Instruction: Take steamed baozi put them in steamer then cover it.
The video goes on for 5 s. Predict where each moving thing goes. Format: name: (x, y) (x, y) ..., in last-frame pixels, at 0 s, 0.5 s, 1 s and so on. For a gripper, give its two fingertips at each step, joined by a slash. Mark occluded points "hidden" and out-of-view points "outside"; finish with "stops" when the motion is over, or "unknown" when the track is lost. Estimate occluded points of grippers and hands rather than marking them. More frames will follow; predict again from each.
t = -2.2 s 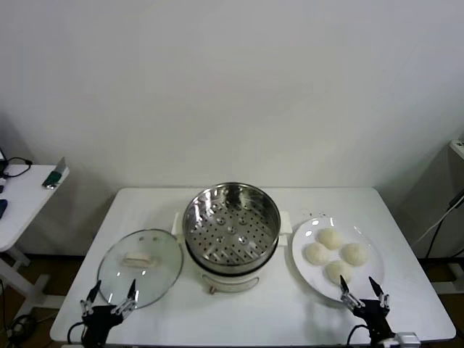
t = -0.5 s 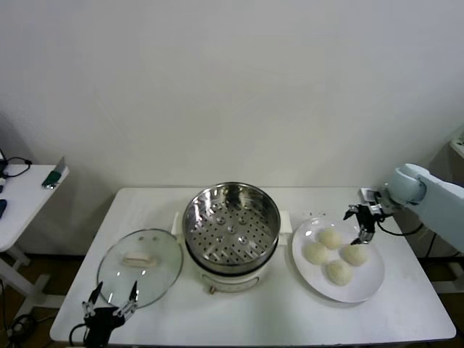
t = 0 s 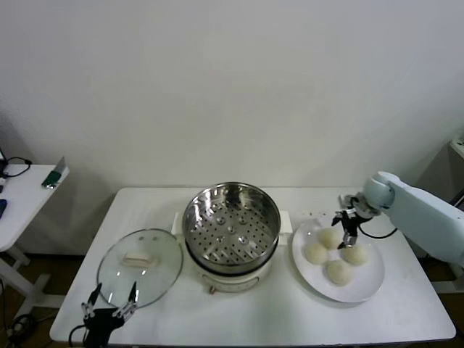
white steamed bun: (330, 238) (328, 236) (317, 201) (269, 193) (240, 203) (233, 210) stops
white steamed bun: (316, 253) (316, 253) (316, 253) (316, 253) (316, 253) (316, 253) (316, 253) (316, 253) (316, 253) (316, 253) (309, 244)
robot's right gripper: (333, 227)/(338, 250) (332, 228)/(336, 245) (308, 180)/(318, 198) (244, 184)/(266, 195) (230, 205)/(251, 210) (222, 204)/(247, 211) (263, 179)/(285, 197) (322, 216)/(334, 242) (327, 240)/(333, 266) (321, 242)/(324, 264) (319, 244)/(320, 257)

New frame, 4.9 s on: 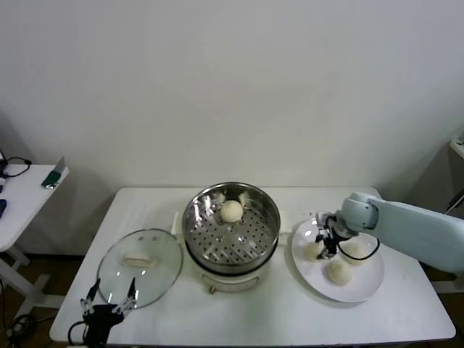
white steamed bun: (315, 251) (285, 218) (256, 186) (218, 213) (207, 226) stops
white steamed bun: (339, 272) (339, 272) (339, 272) (339, 272) (339, 272) (339, 272) (339, 272) (339, 272) (339, 272) (338, 271) (328, 242)
robot's left gripper: (101, 276)/(135, 275) (102, 274)/(136, 274) (103, 271)/(137, 271) (101, 270)/(135, 269) (102, 270)/(136, 270) (103, 270)/(137, 269) stops
robot's right gripper: (319, 246)/(321, 259) (310, 204)/(312, 218) (249, 184)/(251, 199) (220, 209)/(222, 224) (213, 218)/(215, 236) (222, 203)/(225, 231) (298, 199)/(306, 226) (345, 242)/(354, 270) (346, 256)/(353, 283) (340, 262)/(344, 286) (327, 236)/(335, 257)

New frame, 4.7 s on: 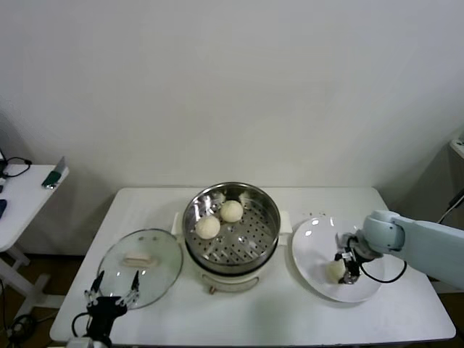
white steamed bun: (337, 270) (321, 223) (250, 196) (237, 238) (232, 251) stops
white steamed bun: hidden (355, 254) (355, 254) (355, 254) (355, 254) (355, 254) (355, 254) (354, 254) (354, 253) (354, 253) (350, 244)
robot's right gripper: (336, 261)/(341, 283) (309, 203)/(320, 222) (237, 199)/(259, 212) (229, 237)/(253, 243) (223, 246)/(251, 252) (245, 208)/(273, 219) (331, 192)/(350, 216) (364, 227)/(375, 253) (360, 238)/(367, 264) (356, 243)/(363, 266) (354, 240)/(358, 257)

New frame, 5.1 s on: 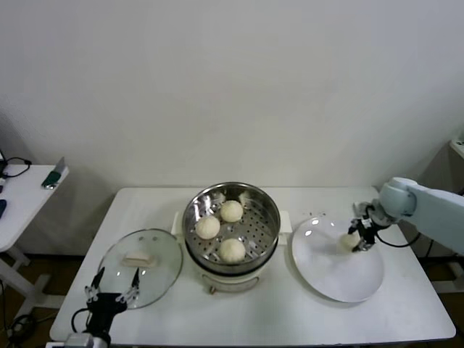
white steamed bun: (349, 241) (301, 186) (284, 202) (267, 217) (253, 229) stops
robot's left gripper: (106, 265)/(139, 266) (106, 261)/(140, 262) (106, 261)/(139, 263) (106, 262)/(139, 263) (106, 262)/(139, 263) (105, 258)/(139, 258) (98, 248)/(133, 250) (90, 244)/(125, 249) (83, 248)/(109, 261) (115, 254)/(126, 268) (129, 246)/(136, 260)
robot's right gripper: (350, 233)/(355, 250) (298, 178)/(302, 197) (262, 198)/(267, 217) (257, 217)/(261, 236) (253, 215)/(259, 239) (262, 182)/(263, 209) (300, 144)/(284, 166) (345, 167)/(320, 178) (377, 243)/(349, 247) (375, 271)/(347, 274) (375, 283)/(346, 286)

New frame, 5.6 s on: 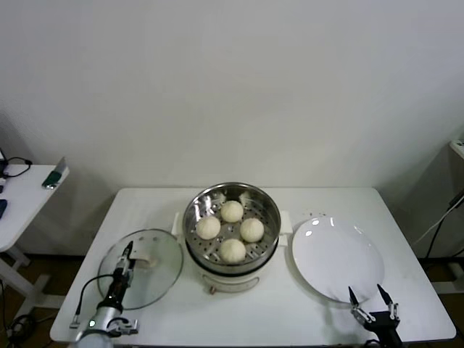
glass lid with white handle: (140, 268) (133, 264) (123, 250) (122, 220) (166, 210) (217, 207) (229, 211) (231, 218) (232, 222) stops
robot's left gripper: (134, 240)/(137, 252) (133, 245)/(134, 247) (116, 230)/(117, 232) (106, 193)/(108, 195) (153, 184)/(155, 186) (205, 178)/(206, 180) (234, 188)/(234, 190) (232, 193)/(233, 195) (230, 195)/(230, 196) (228, 197)/(228, 199) (227, 197)/(228, 203)
robot's right gripper: (375, 287)/(346, 289) (373, 286)/(344, 288) (375, 285)/(346, 288) (374, 283)/(345, 285) (368, 278)/(340, 281) (367, 272)/(338, 275) (368, 270)/(340, 273) stops

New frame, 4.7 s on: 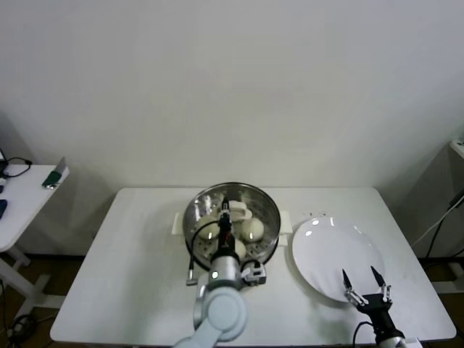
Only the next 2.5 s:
robot's left gripper: (227, 196)/(227, 200) (225, 195)/(227, 205) (212, 191)/(223, 213) (186, 200)/(212, 220) (109, 224)/(144, 230) (103, 250)/(136, 251)

